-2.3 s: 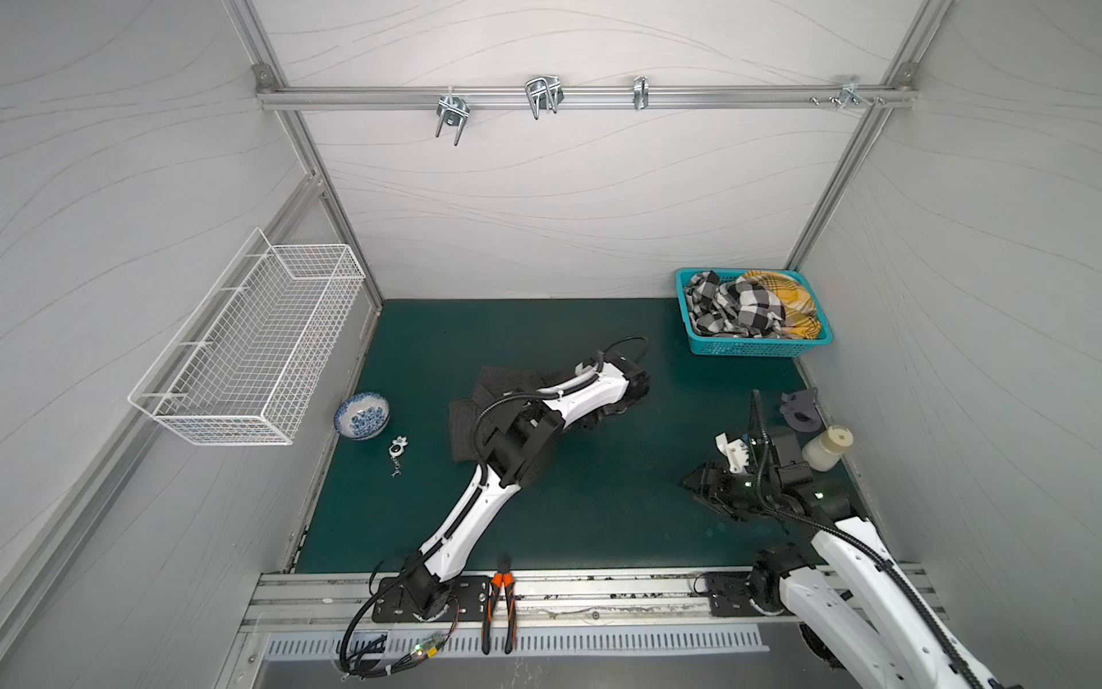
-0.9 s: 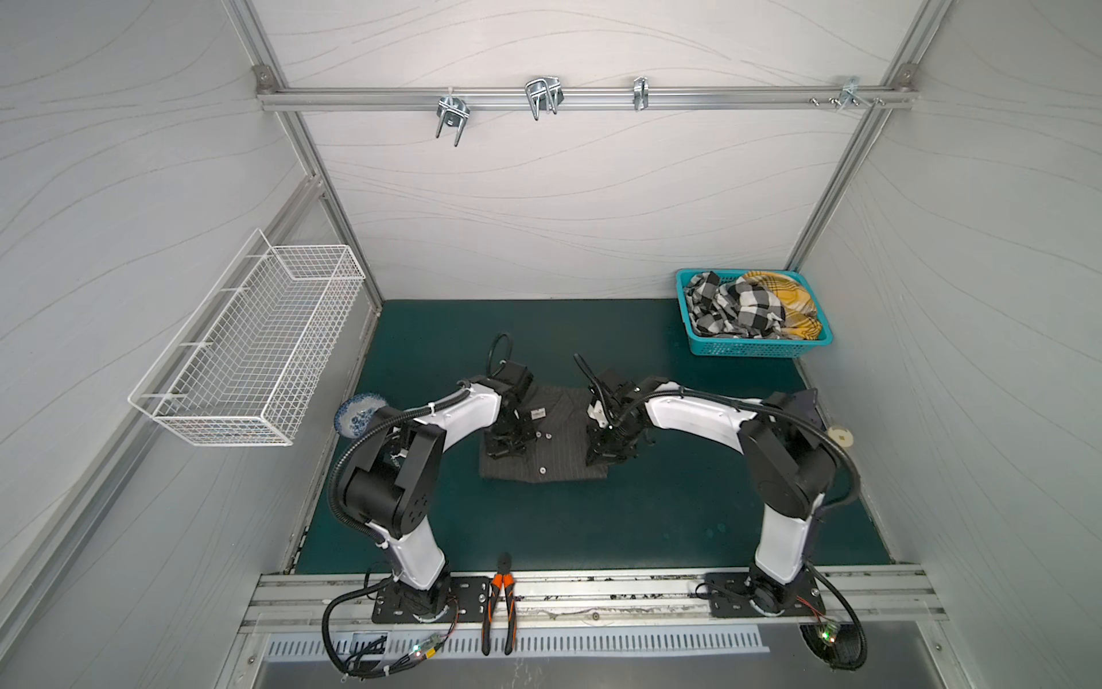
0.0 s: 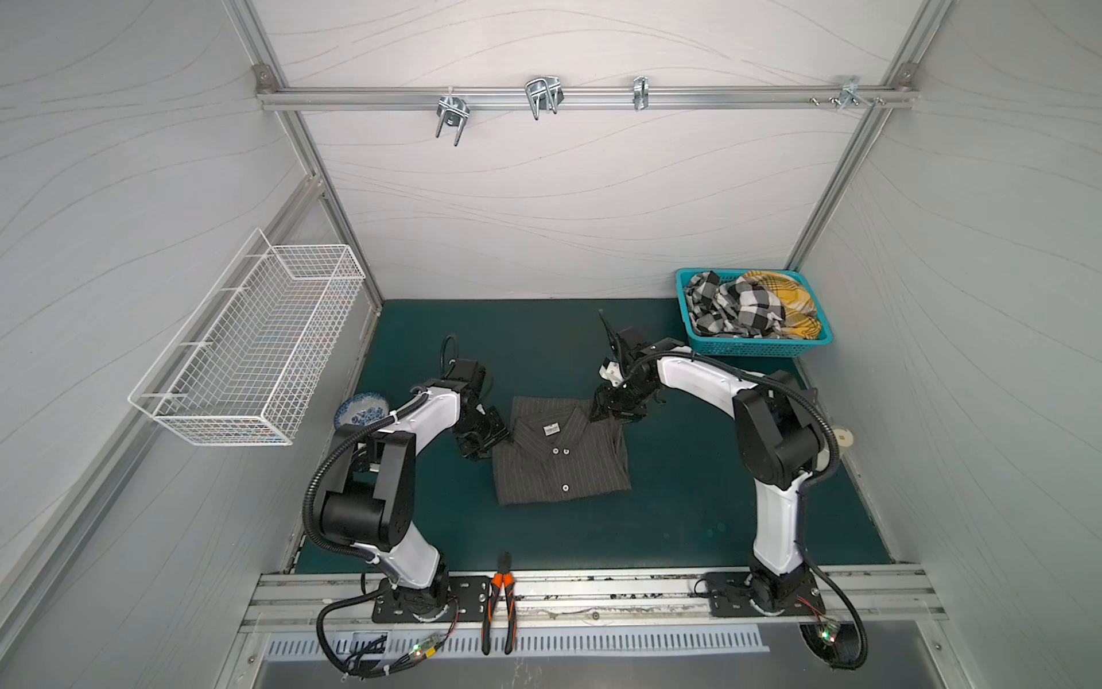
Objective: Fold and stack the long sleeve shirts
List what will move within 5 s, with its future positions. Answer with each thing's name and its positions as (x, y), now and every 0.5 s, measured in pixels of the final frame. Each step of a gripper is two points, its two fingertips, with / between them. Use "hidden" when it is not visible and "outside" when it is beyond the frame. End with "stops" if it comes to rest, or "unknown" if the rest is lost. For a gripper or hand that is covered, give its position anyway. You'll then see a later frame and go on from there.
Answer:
dark grey pinstriped shirt: (560, 450) (561, 450) (569, 439) (575, 429) (577, 428) (581, 424) (580, 407) (580, 407) (587, 420) (591, 429) (591, 429)
robot's left gripper: (492, 454)/(510, 440) (505, 449)/(508, 446) (509, 433)/(509, 433) (542, 398)/(543, 398) (539, 411)/(539, 411) (544, 384)/(544, 384) (524, 381)/(541, 372) (543, 409)/(543, 409) (544, 433)/(545, 433) (552, 419)/(554, 418) (547, 414)/(547, 414)
robot's right gripper: (591, 419)/(610, 421) (596, 425)/(604, 426) (607, 424)/(607, 424) (631, 426)/(631, 426) (634, 417)/(635, 417) (630, 392)/(632, 392) (631, 386)/(653, 388) (603, 419)/(607, 419) (623, 440)/(628, 440) (608, 416)/(616, 417) (599, 429)/(602, 430)

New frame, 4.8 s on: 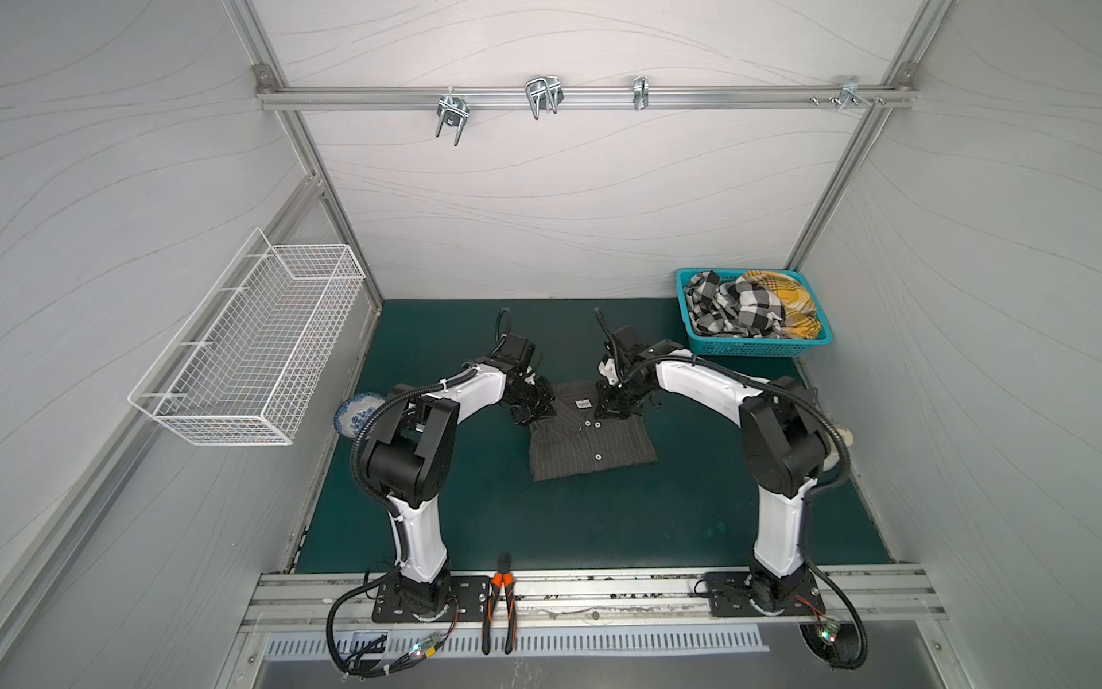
robot's left gripper: (553, 412)/(553, 412) (538, 408)/(544, 404) (537, 422)/(537, 422) (530, 409)/(534, 407) (518, 415)/(526, 410) (492, 442)/(507, 435) (509, 444)/(519, 437) (538, 413)/(539, 413) (531, 412)/(541, 405) (505, 437)/(522, 426) (504, 470)/(530, 449)
robot's right gripper: (596, 416)/(599, 417) (598, 428)/(604, 429) (630, 431)/(638, 433) (633, 441)/(639, 443) (637, 426)/(646, 428) (651, 422)/(666, 426) (631, 410)/(631, 410) (625, 410)/(625, 410) (625, 409)/(632, 411) (648, 407)/(661, 411) (655, 456)/(669, 462)

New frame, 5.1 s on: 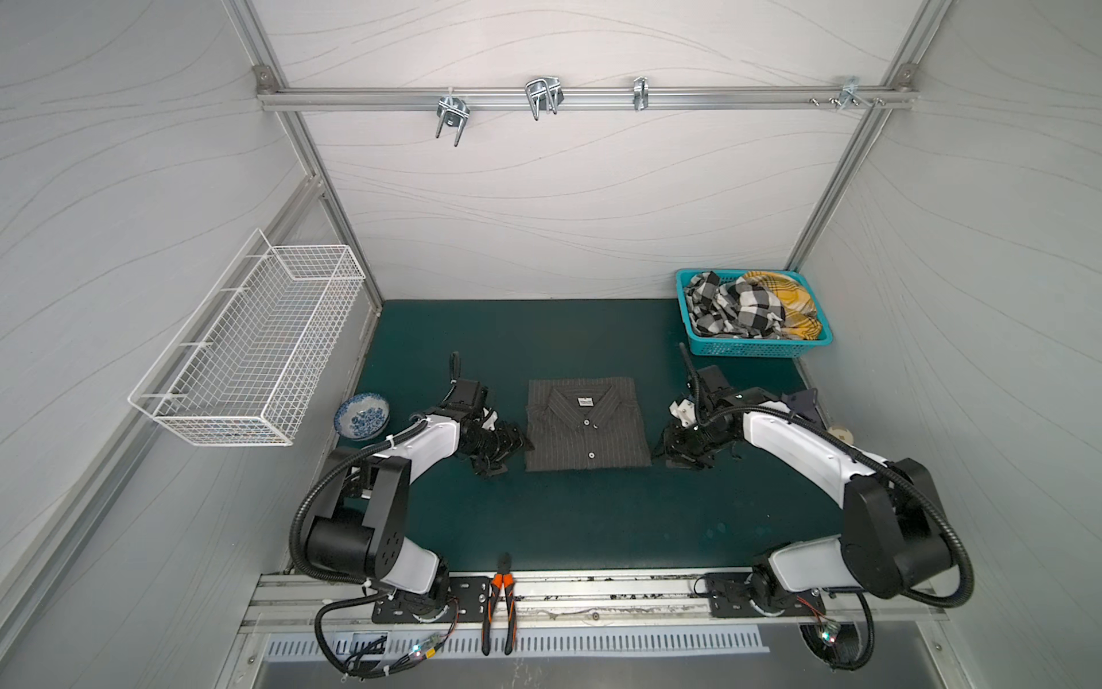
dark grey pinstriped shirt: (587, 424) (587, 424) (588, 423) (590, 422) (591, 421) (592, 420) (592, 421) (590, 423) (578, 420) (560, 407) (530, 386)
robot's left gripper: (508, 467)/(532, 447) (523, 444)/(536, 432) (530, 437)/(538, 428) (534, 435)/(540, 427) (534, 433)/(546, 418) (537, 433)/(546, 423) (544, 433)/(547, 429) (541, 436)/(542, 435) (534, 431)/(535, 430) (514, 412)/(515, 412) (484, 387)/(485, 386)
robot's right gripper: (653, 456)/(667, 461) (651, 453)/(665, 459) (661, 454)/(679, 462) (658, 448)/(673, 456) (652, 451)/(659, 455) (647, 452)/(647, 452) (645, 453)/(645, 453) (649, 447)/(649, 447) (657, 438)/(657, 438) (663, 443)/(663, 443) (659, 447)/(659, 447)

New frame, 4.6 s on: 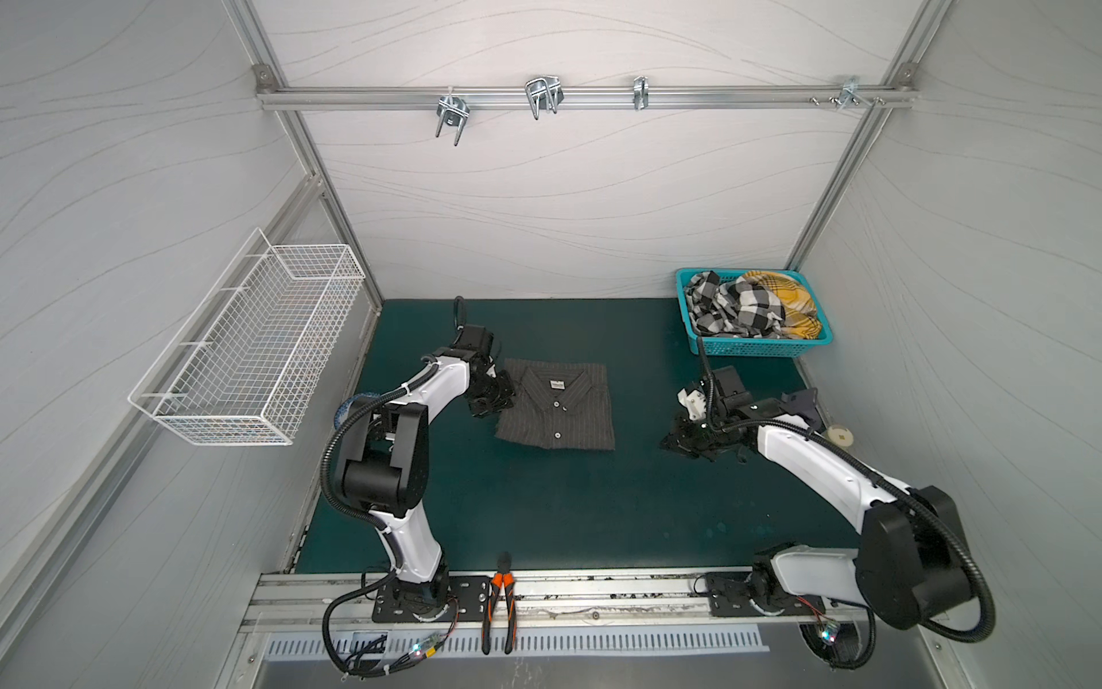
dark grey pinstriped shirt: (556, 405) (523, 381) (477, 358) (460, 348) (453, 348) (453, 348) (447, 352) (440, 356) stops
robot's left gripper: (508, 406)/(510, 405) (477, 383)/(478, 382) (433, 350)/(434, 350) (403, 346)/(412, 346) (413, 341)/(435, 340) (490, 340)/(504, 338) (490, 347)/(494, 346) (463, 348)/(468, 347) (468, 367)/(481, 362) (474, 352)/(480, 350) (482, 354)/(490, 350)

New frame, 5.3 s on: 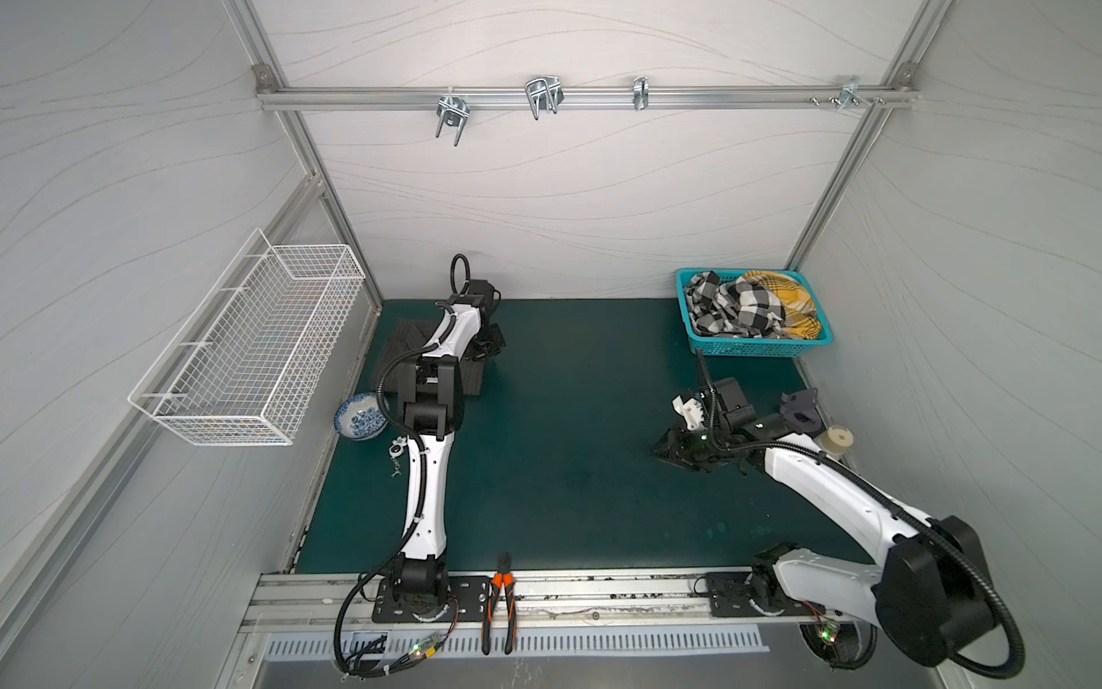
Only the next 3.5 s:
robot's left gripper: (483, 358)/(491, 355) (495, 344)/(510, 338) (487, 357)/(508, 349) (428, 435)/(472, 423) (420, 417)/(461, 407) (427, 394)/(466, 387) stops
robot's right gripper: (651, 451)/(659, 455) (657, 442)/(668, 446) (703, 390)/(727, 398) (735, 415)/(778, 436) (739, 413)/(785, 429) (721, 401)/(762, 411) (698, 389)/(737, 390) (697, 388)/(736, 389)

